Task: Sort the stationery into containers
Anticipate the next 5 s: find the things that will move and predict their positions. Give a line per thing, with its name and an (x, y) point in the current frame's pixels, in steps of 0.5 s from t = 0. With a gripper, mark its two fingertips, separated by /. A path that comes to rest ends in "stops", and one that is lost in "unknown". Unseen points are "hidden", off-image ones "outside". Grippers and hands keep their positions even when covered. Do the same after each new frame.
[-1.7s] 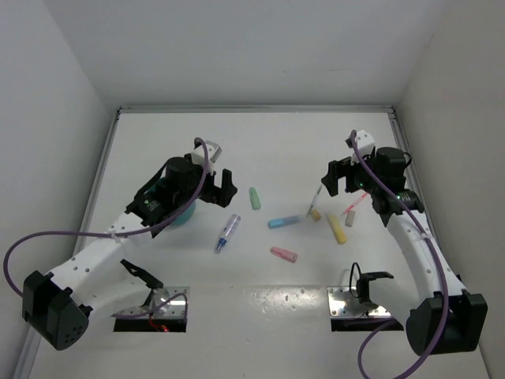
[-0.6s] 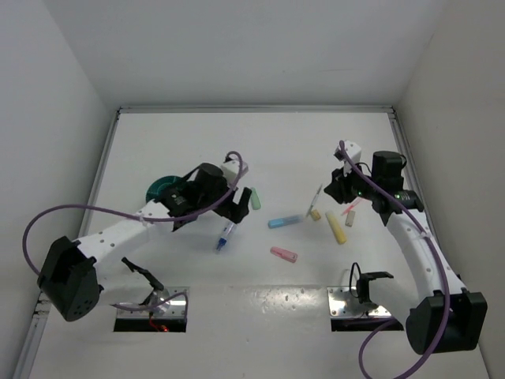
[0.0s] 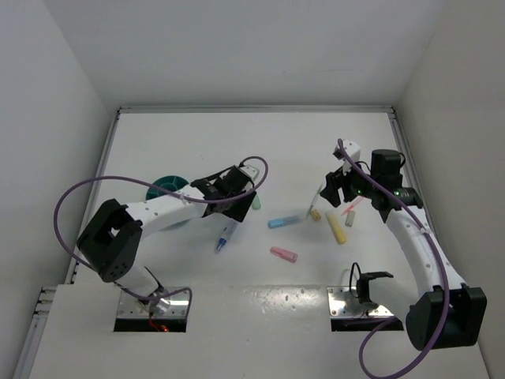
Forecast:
clear bottle with blue cap: (228, 233) (228, 233) (228, 233) (229, 230) (227, 219) hidden hidden hidden hidden hidden hidden
robot's left gripper: (226, 206)/(242, 214) (227, 212)/(244, 218) (222, 221)/(237, 226) (230, 224)/(239, 227) (207, 173)/(217, 173) (148, 161)/(158, 158) (146, 159)/(156, 157) (154, 163)/(164, 161) (155, 169)/(165, 167) (157, 172)/(166, 170) (158, 173)/(168, 172)

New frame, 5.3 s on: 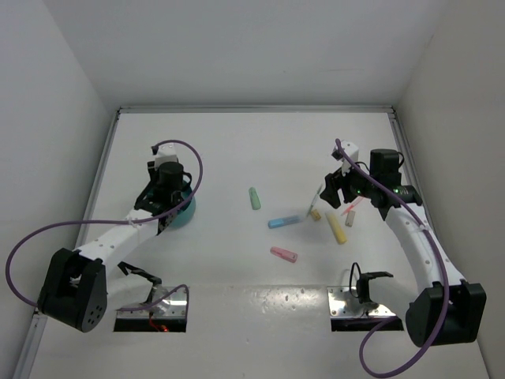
green highlighter: (254, 198) (254, 198) (254, 198) (254, 198) (254, 198) (254, 198) (254, 198) (252, 193) (227, 162) hidden hidden
robot's left gripper: (158, 174)/(169, 172) (156, 172)/(170, 169) (173, 143)/(173, 143) (254, 187)/(255, 187) (252, 193)/(263, 193) (249, 193)/(261, 193) (247, 195)/(258, 194) (251, 195)/(256, 194) (185, 143)/(191, 141) (134, 168)/(140, 165) (143, 169)/(148, 166)
robot's right gripper: (321, 194)/(335, 183) (321, 194)/(335, 183) (328, 188)/(328, 188) (334, 187)/(336, 186) (335, 187)/(342, 184) (336, 186)/(342, 184) (336, 186)/(342, 184) (336, 186)/(342, 183) (329, 191)/(331, 189) (327, 190)/(327, 190) (327, 190)/(327, 190)

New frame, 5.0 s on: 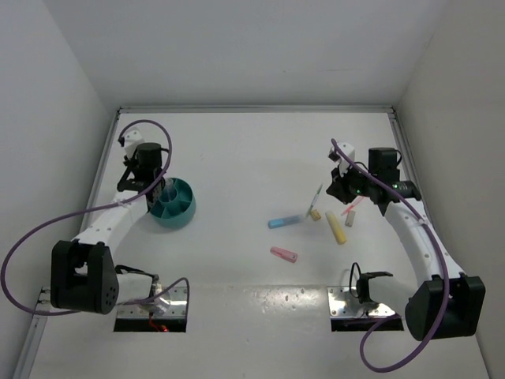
robot's left gripper: (143, 169)/(148, 166) (148, 172)/(154, 170) (149, 177)/(155, 174) (147, 176)/(154, 173) (194, 131)/(211, 131) (274, 220)/(278, 221) (288, 237)/(303, 232) (276, 246)/(289, 239) (275, 252)/(288, 244) (278, 254)/(290, 247) (279, 252)/(285, 249)
robot's right gripper: (327, 190)/(327, 190) (327, 191)/(327, 191) (327, 191)/(327, 191) (327, 191)/(327, 190) (334, 191)/(335, 191) (336, 199)/(345, 193) (338, 196)/(348, 191) (348, 190)/(348, 190) stops

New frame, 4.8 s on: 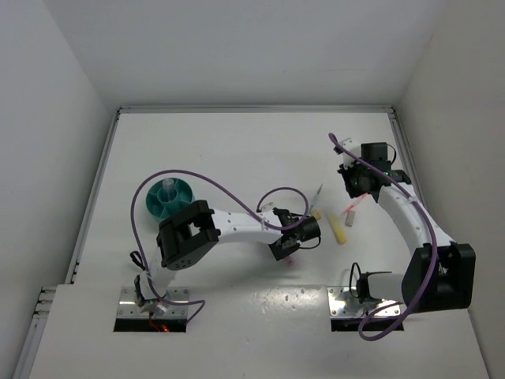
robot's left gripper: (280, 253)/(286, 250) (267, 225)/(274, 223) (141, 164)/(147, 159) (134, 162)/(140, 159) (147, 167)/(152, 163) (152, 173)/(158, 170) (152, 174)/(158, 170) (152, 175)/(157, 171) (149, 177)/(158, 172) (152, 163)/(152, 163) (189, 163)/(189, 163)
robot's right gripper: (347, 188)/(347, 188) (342, 189)/(343, 188) (336, 190)/(338, 188) (335, 191)/(338, 189) (335, 192)/(338, 190) (335, 192)/(338, 190) (335, 192)/(338, 190) (335, 192)/(338, 190) (335, 192)/(338, 190) (327, 197)/(346, 184) (304, 216)/(307, 194)

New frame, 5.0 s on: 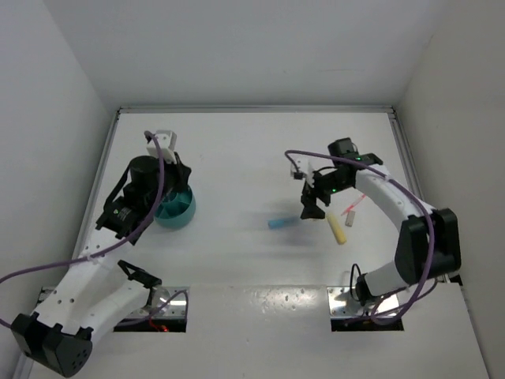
blue highlighter: (285, 221) (285, 221) (262, 198) (231, 178) (185, 169) (179, 182) (179, 181) (180, 182) (181, 186) stops
robot's left gripper: (189, 167)/(189, 167) (173, 173)/(178, 174) (167, 172)/(176, 172) (133, 173)/(142, 169) (131, 174)/(141, 170) (131, 174)/(141, 170) (132, 174)/(141, 170) (133, 173)/(142, 170) (134, 173)/(143, 170) (138, 172)/(141, 171) (147, 172)/(157, 170)
robot's right gripper: (301, 216)/(302, 195) (280, 224)/(278, 206) (275, 224)/(274, 220) (211, 162)/(212, 157) (173, 163)/(175, 159) (169, 174)/(169, 171) (175, 174)/(175, 171) (173, 172)/(172, 170) (175, 180)/(175, 174) (184, 166)/(184, 166) (267, 155)/(285, 139)

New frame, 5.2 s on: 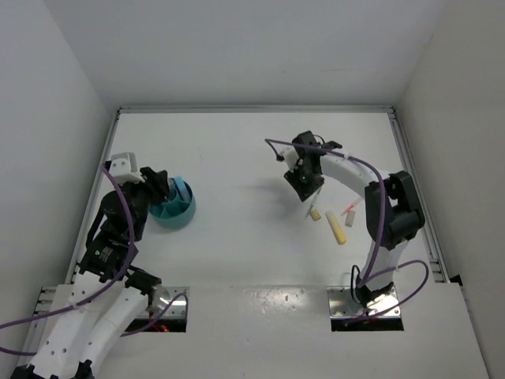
yellow highlighter: (336, 227) (336, 227) (336, 227) (336, 227) (322, 190) (262, 148) (209, 161) (181, 174) (179, 185) (180, 185) (182, 188)
robot's left gripper: (151, 172)/(165, 170) (153, 172)/(168, 170) (154, 172)/(169, 171) (155, 172)/(169, 171) (155, 172)/(169, 171) (149, 172)/(163, 170) (140, 173)/(155, 169) (134, 173)/(147, 169) stops
robot's right gripper: (303, 199)/(309, 194) (323, 217)/(334, 209) (327, 218)/(340, 213) (329, 223)/(338, 220) (330, 213)/(332, 213) (253, 140)/(255, 137) (191, 161)/(192, 158) (177, 171)/(177, 168) (175, 181)/(175, 179) (177, 182)/(177, 179) (181, 191)/(180, 183)

